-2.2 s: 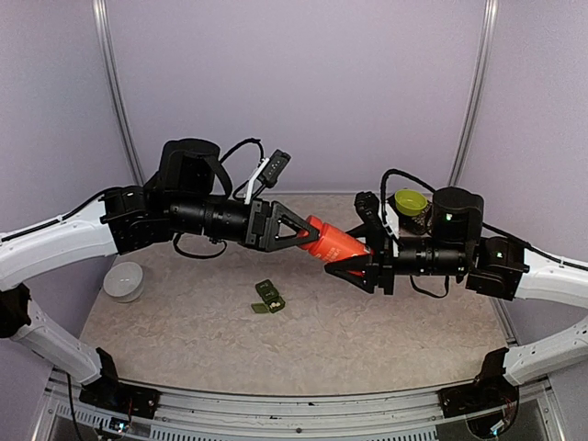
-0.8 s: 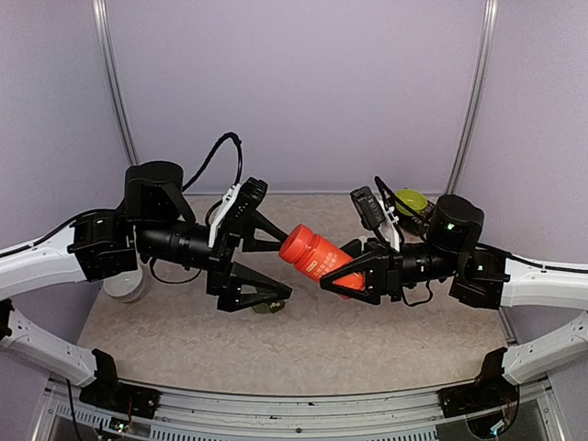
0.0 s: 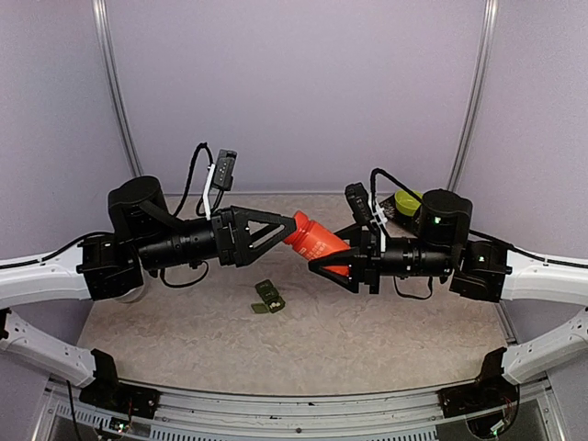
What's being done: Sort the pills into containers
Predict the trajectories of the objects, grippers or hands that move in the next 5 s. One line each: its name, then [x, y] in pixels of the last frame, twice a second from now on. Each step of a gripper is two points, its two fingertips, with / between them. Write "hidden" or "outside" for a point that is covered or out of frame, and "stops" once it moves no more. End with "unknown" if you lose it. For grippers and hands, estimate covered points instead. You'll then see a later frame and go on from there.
red pill bottle: [320, 244] [319, 241] [316, 241] [309, 247] [304, 257] [299, 265] [314, 244] [305, 259] [306, 261] [318, 249] [317, 242]
robot's left gripper: [281, 219]/[294, 224] [286, 219]/[302, 221] [291, 223]/[308, 226] [294, 221]/[309, 225] [296, 223]/[311, 227] [295, 220]/[309, 225] [290, 215]/[303, 219] [296, 225]/[311, 231] [306, 218]/[319, 227] [290, 214]/[306, 220] [297, 225]/[314, 231]
robot's right gripper: [310, 264]/[316, 246] [310, 261]/[317, 242] [307, 261]/[314, 242] [300, 264]/[307, 245] [293, 274]/[298, 255] [287, 285]/[291, 266] [305, 262]/[312, 242] [298, 273]/[305, 253] [287, 295]/[292, 275] [307, 269]/[313, 248] [306, 263]/[316, 243]

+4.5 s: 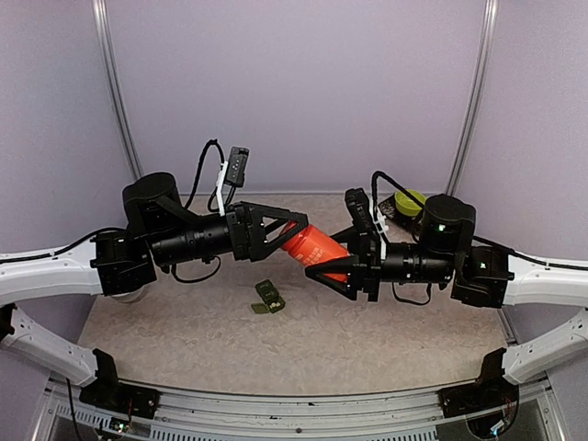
red pill bottle: [318, 250] [318, 242] [303, 259] [300, 260] [309, 256] [317, 253] [317, 252] [316, 254] [315, 265] [318, 261] [320, 242]
robot's left gripper: [290, 214]/[306, 220] [297, 225]/[314, 230] [297, 226]/[315, 230] [291, 222]/[308, 226] [276, 223]/[297, 219] [284, 237]/[302, 231] [292, 235]/[303, 230] [294, 235]/[303, 234] [293, 240]/[294, 254] [293, 243]/[288, 279] [282, 223]/[283, 228]
robot's right gripper: [307, 270]/[312, 248] [307, 262]/[317, 242] [290, 275]/[299, 254] [288, 279]/[295, 258] [304, 271]/[314, 250] [307, 271]/[318, 248] [308, 269]/[318, 247] [306, 271]/[316, 250] [308, 283]/[305, 272] [313, 282]/[305, 276] [309, 257]/[314, 244]

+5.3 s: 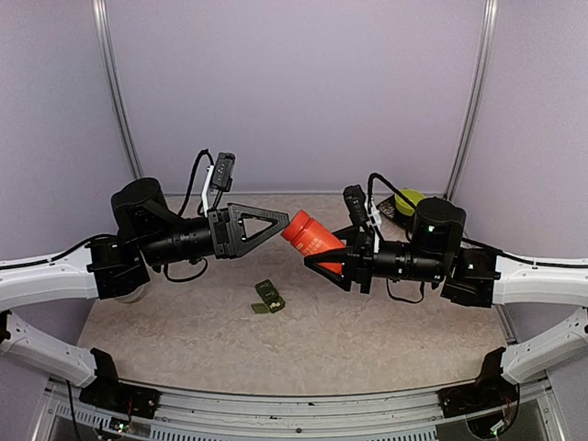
red pill bottle: [317, 243] [313, 240] [303, 242] [298, 246] [293, 250] [289, 254] [286, 257] [289, 254] [301, 244] stops
robot's left gripper: [280, 220]/[287, 219] [284, 225]/[293, 223] [283, 225]/[293, 222] [283, 227]/[294, 224] [284, 228]/[295, 227] [281, 224]/[292, 223] [280, 229]/[293, 227] [272, 223]/[285, 216] [273, 230]/[285, 220] [280, 235]/[291, 226] [280, 232]/[288, 225]
robot's right gripper: [306, 260]/[314, 244] [301, 258]/[310, 241] [291, 259]/[301, 242] [272, 274]/[281, 256] [274, 278]/[282, 259] [286, 262]/[298, 243] [272, 272]/[282, 253] [285, 272]/[295, 250] [292, 262]/[304, 241] stops

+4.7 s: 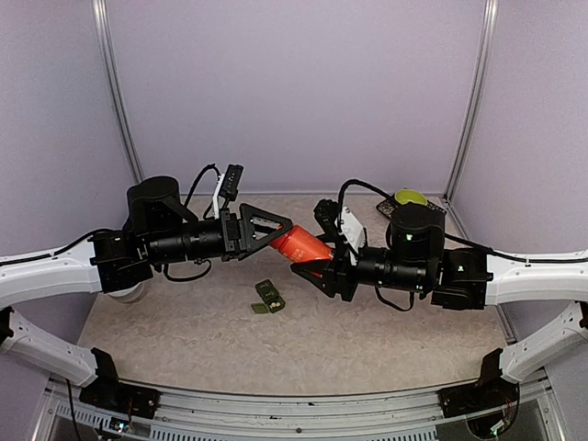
red pill bottle: [303, 249] [304, 245] [302, 245] [304, 254] [303, 256] [303, 256] [298, 251] [264, 230] [228, 227] [215, 226] [202, 224]
robot's left gripper: [279, 234]/[291, 224] [280, 231]/[288, 224] [279, 223]/[283, 224] [280, 226]/[281, 237] [281, 229]/[281, 237] [282, 229]/[283, 237] [280, 227]/[282, 234] [240, 203]/[252, 203] [207, 208]/[224, 207] [193, 222]/[210, 221] [187, 206]/[204, 204]
robot's right gripper: [293, 267]/[306, 245] [295, 265]/[308, 243] [291, 264]/[299, 247] [294, 272]/[296, 260] [294, 275]/[296, 261] [294, 273]/[296, 259] [294, 272]/[298, 255] [302, 267]/[319, 241] [314, 274]/[335, 248] [317, 282]/[338, 256] [317, 285]/[339, 260]

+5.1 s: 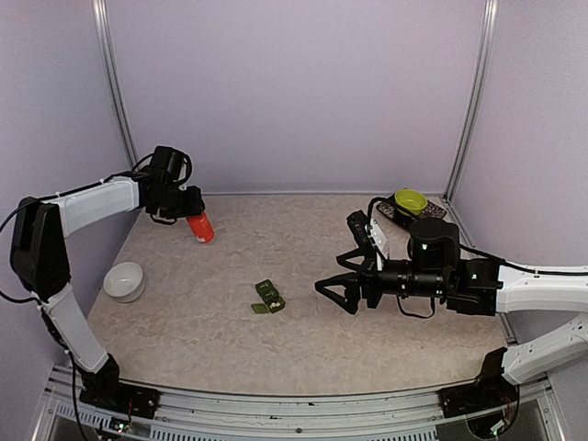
red pill bottle: [199, 224] [195, 232] [190, 241] [189, 241] [189, 241] [189, 241] [189, 241] [189, 241] [189, 241] [189, 241] hidden
green pill organizer: [269, 297] [269, 297] [269, 297] [269, 297] [269, 297] [269, 297] [269, 297] [273, 297] [280, 299] [288, 302] [288, 302]
robot's left gripper: [185, 210]/[202, 207] [178, 220]/[195, 218] [178, 226]/[196, 224] [173, 224]/[201, 221] [197, 226]/[230, 221] [218, 291]/[247, 288] [228, 292]/[249, 291] [239, 287]/[260, 288] [262, 289]/[282, 290] [275, 287]/[294, 289] [267, 259]/[286, 260]
robot's right gripper: [317, 285]/[338, 260] [314, 291]/[335, 267] [312, 293]/[334, 269] [309, 288]/[330, 264] [307, 274]/[328, 256] [299, 270]/[311, 263] [297, 289]/[315, 278] [305, 280]/[328, 265] [310, 279]/[336, 263] [312, 289]/[335, 272] [302, 314]/[315, 288]

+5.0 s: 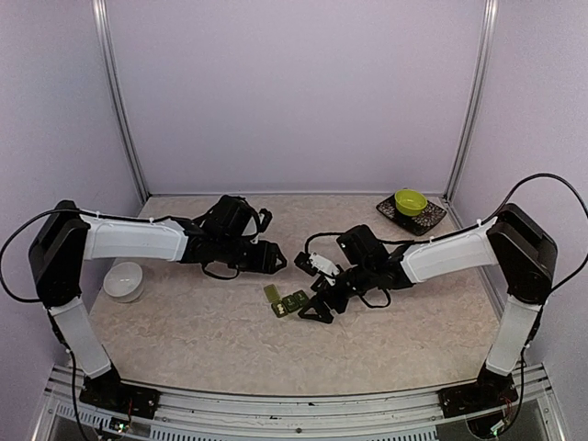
robot's left gripper: [266, 263]/[285, 264] [263, 278]/[280, 278] [265, 280]/[279, 281] [264, 280]/[278, 281] [262, 277]/[276, 278] [263, 280]/[277, 281] [262, 284]/[276, 285] [266, 291]/[279, 293] [273, 297]/[286, 300] [278, 311]/[291, 314] [286, 311]/[298, 314]
robot's right gripper: [301, 314]/[314, 289] [303, 295]/[318, 281] [295, 302]/[307, 293] [295, 302]/[305, 296] [296, 302]/[304, 297] [292, 296]/[301, 291] stops

